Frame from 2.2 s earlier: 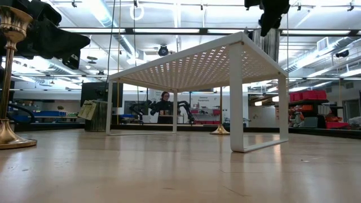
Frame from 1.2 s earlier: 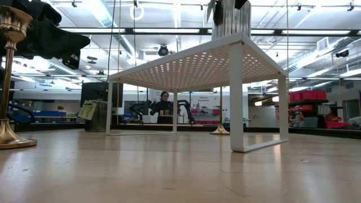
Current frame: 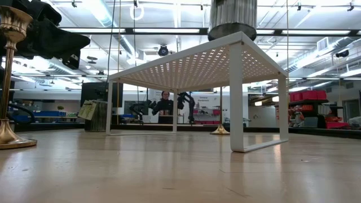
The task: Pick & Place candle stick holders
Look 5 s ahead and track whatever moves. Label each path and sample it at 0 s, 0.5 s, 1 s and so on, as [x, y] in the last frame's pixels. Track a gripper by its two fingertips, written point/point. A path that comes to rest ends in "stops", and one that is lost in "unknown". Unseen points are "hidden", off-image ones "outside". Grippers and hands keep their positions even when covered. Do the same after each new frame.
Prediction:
ribbed silver candle holder with tag: [233, 10] [226, 11] [226, 14] [227, 15] [223, 20] stops
robot's right gripper: outside/[224, 10] outside/[219, 12] outside/[218, 18] outside/[216, 20] [236, 7]/[213, 26] [237, 7]/[212, 25] [237, 6]/[211, 25] [238, 6]/[210, 26] [239, 6]/[210, 26] [239, 6]/[210, 25] [236, 1]/[208, 23]

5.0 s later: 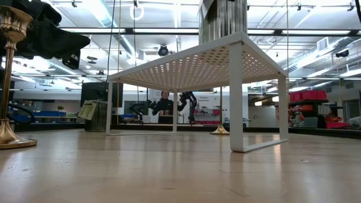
robot's right gripper: [236, 1]/[208, 23] outside/[207, 22] outside/[205, 14] outside/[204, 9] outside/[205, 8] outside/[203, 10] outside/[203, 10] outside/[203, 10] outside/[203, 10] outside/[204, 7] outside/[204, 6]

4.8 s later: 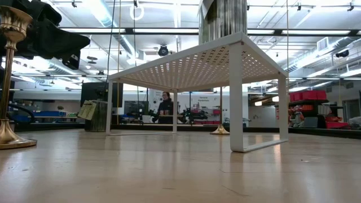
robot's right gripper: outside/[204, 6] outside/[204, 6] outside/[208, 0] outside outside outside/[243, 12] outside/[254, 23] outside/[290, 17] outside outside outside

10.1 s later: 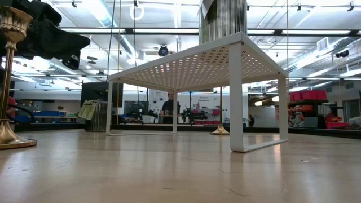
shiny silver cylindrical candle holder: hidden hidden hidden hidden hidden hidden hidden [360, 41] [311, 32] [271, 32] [258, 33]
robot's right gripper: outside outside outside outside outside outside outside outside/[351, 32] [332, 8]/[291, 25] [285, 21]/[254, 31] [272, 20]/[241, 31]

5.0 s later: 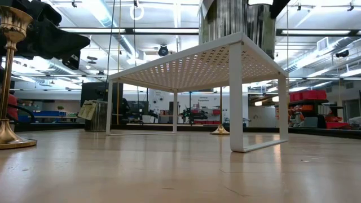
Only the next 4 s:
shiny silver cylindrical candle holder: [258, 33] [253, 36] stops
robot's right gripper: [272, 20]/[240, 30] [267, 26]/[236, 36] [263, 24]/[235, 36] [263, 28]/[235, 40] [264, 29]/[234, 42] [264, 27]/[234, 40] [263, 20]/[233, 34] [265, 0]/[237, 17] outside

